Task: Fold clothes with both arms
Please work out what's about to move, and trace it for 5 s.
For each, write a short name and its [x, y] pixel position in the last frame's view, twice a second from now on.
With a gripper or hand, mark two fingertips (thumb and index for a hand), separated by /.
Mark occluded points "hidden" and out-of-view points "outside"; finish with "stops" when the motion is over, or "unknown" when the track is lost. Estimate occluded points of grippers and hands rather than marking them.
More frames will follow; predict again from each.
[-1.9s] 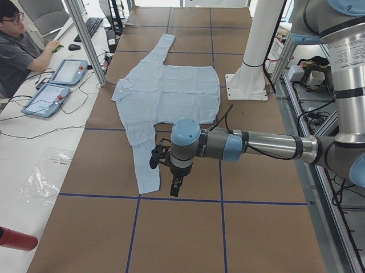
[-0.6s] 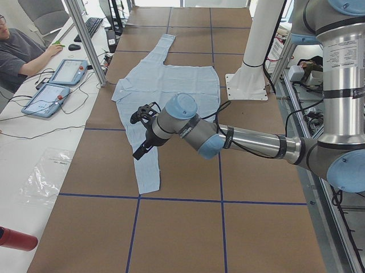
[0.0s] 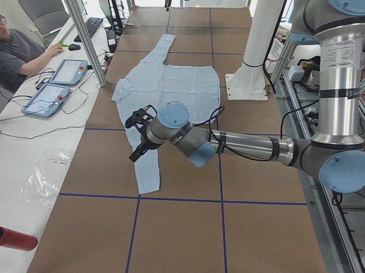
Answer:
robot's left gripper: [134, 158]/[148, 144] [134, 157]/[149, 143] [134, 157]/[149, 143] [135, 157]/[149, 143] [136, 158]/[150, 145] [137, 160]/[152, 146] [139, 161]/[153, 147] [139, 161]/[154, 147] stops
robot's right gripper: [168, 12]/[166, 8] [165, 29]/[164, 25] [165, 35]/[164, 31] [165, 37]/[165, 33] [165, 37]/[165, 34] [164, 35]/[164, 35] [158, 33]/[158, 33] [152, 47]/[152, 47] [150, 59]/[150, 59] [153, 69]/[153, 69] [156, 82]/[156, 82]

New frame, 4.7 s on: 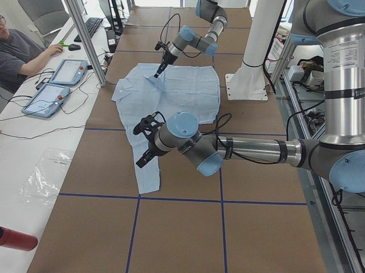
robot's left gripper: [140, 163]/[154, 149] [140, 164]/[155, 149] [140, 166]/[154, 152] [143, 182]/[156, 166] [150, 190]/[157, 173] [154, 191]/[158, 177] [152, 189]/[156, 174] [154, 187]/[158, 173] [154, 188]/[159, 175] stops
robot's right gripper: [155, 77]/[155, 77] [155, 85]/[156, 83] [154, 84]/[158, 79] [149, 63]/[153, 58] [156, 40]/[157, 35] [164, 26]/[163, 22] [167, 22]/[166, 18] stops

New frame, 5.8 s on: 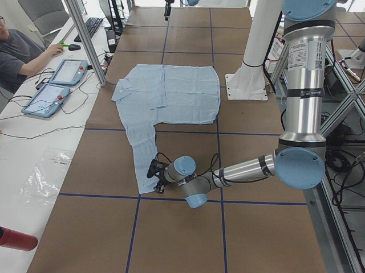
light blue shirt: [163, 104] [163, 104] [163, 104] [164, 102] [165, 100] [166, 97] [167, 95] stops
robot's left gripper: [155, 188]/[159, 178] [156, 185]/[158, 180] [156, 177]/[156, 176] [152, 152]/[153, 151] [145, 120]/[145, 119] [151, 89]/[151, 88] [162, 77]/[163, 76] [170, 76]/[171, 73] [171, 78]/[174, 67] [173, 84]/[178, 74] [181, 99]/[185, 87]
robot's right gripper: [167, 22]/[166, 18] [166, 22]/[165, 18] [166, 22]/[165, 18] [166, 21]/[165, 18] [166, 21]/[165, 18] [166, 21]/[165, 18] [166, 21]/[165, 18] [166, 21]/[165, 18] [166, 23]/[166, 19] [171, 37]/[172, 34] [188, 52]/[190, 48]

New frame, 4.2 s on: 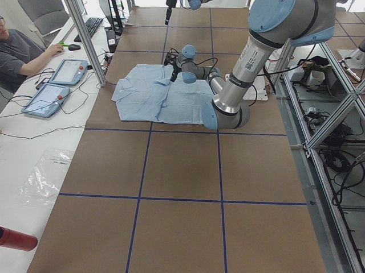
robot's left gripper: [171, 80]/[175, 70] [175, 88]/[180, 77] [185, 104]/[188, 92] [197, 121]/[198, 109] [203, 125]/[204, 115] [212, 121]/[213, 115] [215, 121]/[215, 115] [212, 123]/[212, 117] [211, 124]/[212, 118] [212, 122]/[212, 120] [211, 120]/[211, 120]
robot's right gripper: [167, 26]/[167, 23] [176, 43]/[177, 40] [193, 55]/[195, 50] [197, 57]/[198, 52] [197, 57]/[198, 52] [197, 57]/[199, 52] [198, 57]/[199, 53] [198, 58]/[199, 53] [197, 58]/[199, 53] [198, 58]/[199, 53] [201, 62]/[202, 56]

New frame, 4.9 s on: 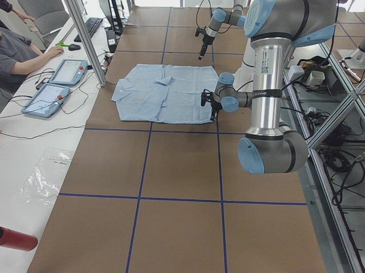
seated person's right hand: [59, 47]/[64, 49] [55, 51]/[60, 54] [50, 56]/[55, 59] [48, 57]/[53, 61] [46, 58]/[52, 61] [45, 58]/[50, 61] [45, 58]/[50, 61] [45, 58]/[50, 61] [45, 58]/[50, 62] [44, 58]/[49, 62] [30, 56]/[35, 59]
robot's left gripper: [211, 120]/[211, 120] [211, 120]/[211, 119] [211, 119]/[211, 119] [211, 119]/[211, 119] [211, 119]/[211, 119] [212, 112]/[212, 112] [220, 90]/[220, 90] [209, 82]/[209, 82] [181, 86]/[181, 86] [161, 89]/[161, 89] [144, 106]/[144, 106]
robot's right gripper: [199, 60]/[201, 55] [206, 66]/[207, 62] [209, 69]/[210, 65] [211, 70]/[211, 67] [211, 68]/[211, 68] [210, 62]/[210, 62] [219, 42]/[219, 42] [215, 37]/[215, 37] [193, 39]/[193, 39] [172, 43]/[172, 43] [159, 55]/[159, 55]

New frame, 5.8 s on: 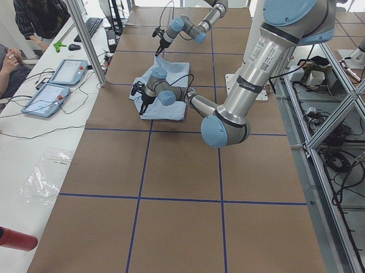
light blue shirt: [163, 92] [163, 92] [163, 92] [163, 92] [163, 92] [163, 92] [162, 93] [162, 95] [160, 102] [151, 106] [144, 108]
seated person's right hand: [11, 54]/[16, 56] [9, 54]/[15, 56] [9, 55]/[16, 57] [15, 57]/[20, 58] [17, 59]/[22, 59] [19, 61]/[24, 61] [17, 60]/[22, 61] [13, 56]/[18, 58] [12, 55]/[18, 58] [10, 55]/[15, 58] [9, 54]/[14, 57]
robot's left gripper: [141, 115]/[141, 114] [140, 113]/[144, 107] [158, 115]/[163, 104] [175, 117]/[178, 106] [178, 120]/[180, 109] [180, 119]/[182, 112] [181, 115]/[181, 115] [175, 120]/[175, 120] [146, 127]/[146, 126] [116, 122]/[116, 122] [107, 128]/[110, 124]
robot's right gripper: [156, 56]/[156, 56] [156, 58]/[158, 55] [159, 58]/[162, 52] [159, 58]/[162, 52] [159, 58]/[162, 52] [159, 58]/[162, 52] [159, 58]/[163, 52] [160, 58]/[163, 52] [162, 59]/[165, 53] [165, 60]/[168, 55] [163, 65]/[166, 60]

